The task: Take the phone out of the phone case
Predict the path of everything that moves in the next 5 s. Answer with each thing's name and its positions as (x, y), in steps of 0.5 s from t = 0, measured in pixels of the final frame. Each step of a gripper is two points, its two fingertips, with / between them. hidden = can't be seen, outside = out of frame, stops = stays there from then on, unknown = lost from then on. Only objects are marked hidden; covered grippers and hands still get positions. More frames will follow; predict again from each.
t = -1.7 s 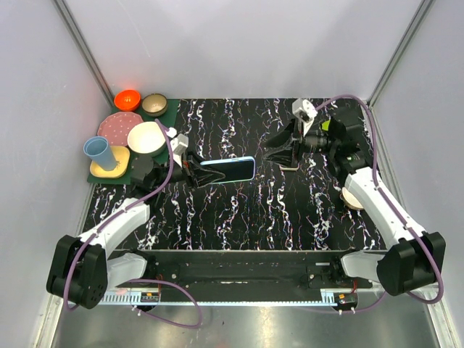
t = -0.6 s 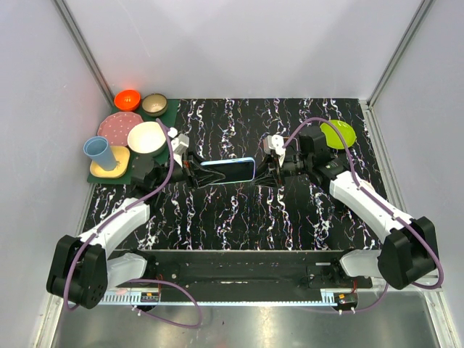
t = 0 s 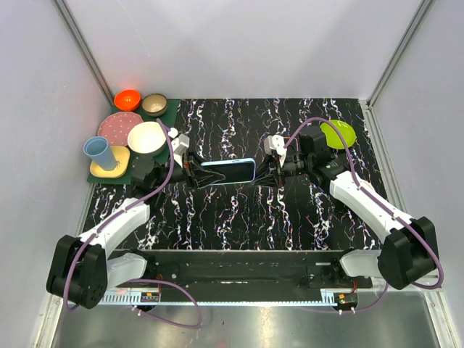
robot's right gripper: (250, 184)/(250, 179) (250, 184)/(250, 180) (250, 180)/(250, 176) (250, 168)/(251, 167) (255, 155)/(258, 148) (254, 153)/(264, 138) (256, 150)/(264, 134) (257, 156)/(262, 138) (257, 158)/(261, 141) (254, 156)/(258, 143) (251, 153)/(255, 141)

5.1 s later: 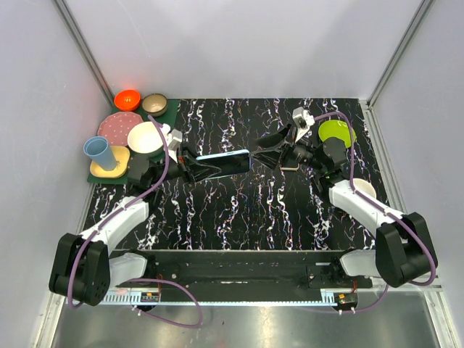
robot's right gripper: (249, 154)/(254, 142) (249, 153)/(254, 141) (249, 152)/(254, 141) (251, 151)/(255, 139) (251, 150)/(255, 139) (249, 151)/(254, 140) (245, 148)/(252, 138) (241, 152)/(249, 140) (246, 156)/(252, 141) (252, 160)/(255, 142) (254, 169)/(253, 149)

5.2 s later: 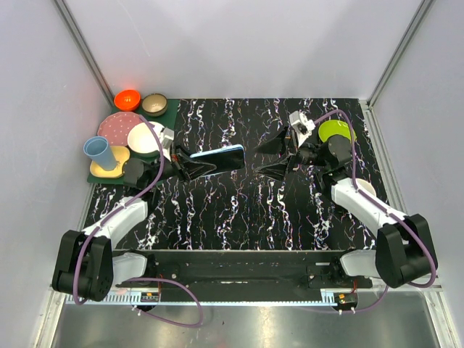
black-screened smartphone: (218, 162) (218, 162) (221, 167) (221, 167) (222, 170) (224, 175) stops
light blue phone case: (218, 160) (218, 160) (221, 165) (221, 166) (221, 169) (224, 174) stops
robot's left gripper: (216, 162)/(216, 164) (215, 162)/(216, 164) (218, 167)/(219, 169) (219, 168)/(219, 170) (220, 170)/(220, 172) (221, 174)/(221, 176) (221, 176)/(221, 178) stops
robot's right gripper: (253, 170)/(253, 151) (251, 170)/(251, 151) (250, 163)/(252, 147) (249, 165)/(251, 149) (247, 170)/(248, 153) (242, 177)/(242, 160) (239, 181)/(238, 165) (236, 181)/(236, 165) (235, 181)/(235, 169) (233, 181)/(233, 172) (232, 182)/(231, 176)

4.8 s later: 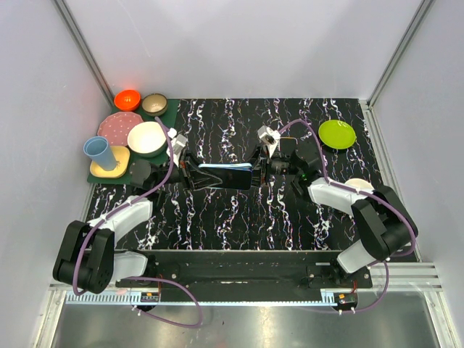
robot's left gripper: (223, 177)/(223, 178) (224, 177)/(224, 178) (224, 173)/(224, 177) (223, 167)/(224, 177) (221, 162)/(224, 178) (218, 157)/(222, 175) (209, 150)/(217, 167) (203, 144)/(214, 164) (199, 133)/(212, 157) (205, 144)/(216, 170) (218, 160)/(223, 187)
robot's right gripper: (232, 182)/(231, 175) (231, 181)/(231, 180) (230, 181)/(230, 180) (229, 181)/(229, 180) (229, 182)/(229, 181) (229, 184)/(229, 183) stops

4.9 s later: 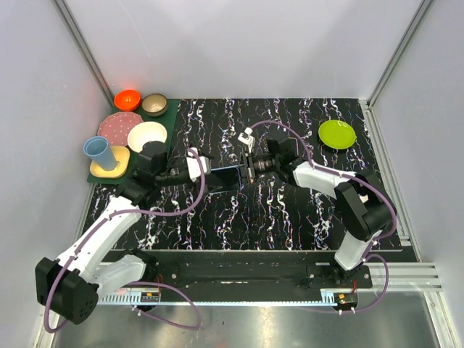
robot's left gripper: (216, 158)/(223, 186) (222, 161)/(228, 189) (221, 160)/(228, 186) (223, 161)/(231, 187) (225, 163)/(231, 190) (225, 167)/(230, 194) (224, 167)/(230, 194) (226, 170)/(230, 191) (226, 170)/(230, 191) (227, 170)/(232, 190) (229, 169)/(234, 189)

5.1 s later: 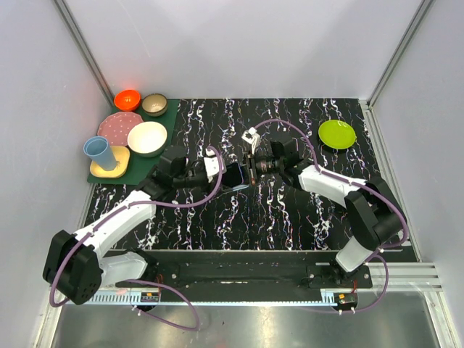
black-screened smartphone: (219, 178) (218, 178) (217, 179) (217, 180) (216, 174) (217, 160) (218, 146) (217, 142) stops
light blue phone case: (225, 179) (226, 179) (227, 176) (232, 169) (245, 153) (260, 139) (270, 133) (276, 131) stops
robot's left gripper: (229, 169)/(234, 189) (228, 168)/(234, 187) (226, 168)/(231, 188) (226, 170)/(231, 190) (222, 167)/(229, 186) (216, 150)/(226, 166) (211, 137)/(220, 152) (218, 133)/(221, 149) (219, 132)/(220, 148) (221, 130)/(221, 146) (221, 125)/(221, 146)
robot's right gripper: (229, 182)/(230, 182) (229, 181)/(230, 181) (228, 179)/(229, 178) (232, 172)/(233, 172) (252, 153)/(253, 153) (267, 139)/(268, 138) (277, 134)/(278, 134) (280, 133)/(282, 133) stops

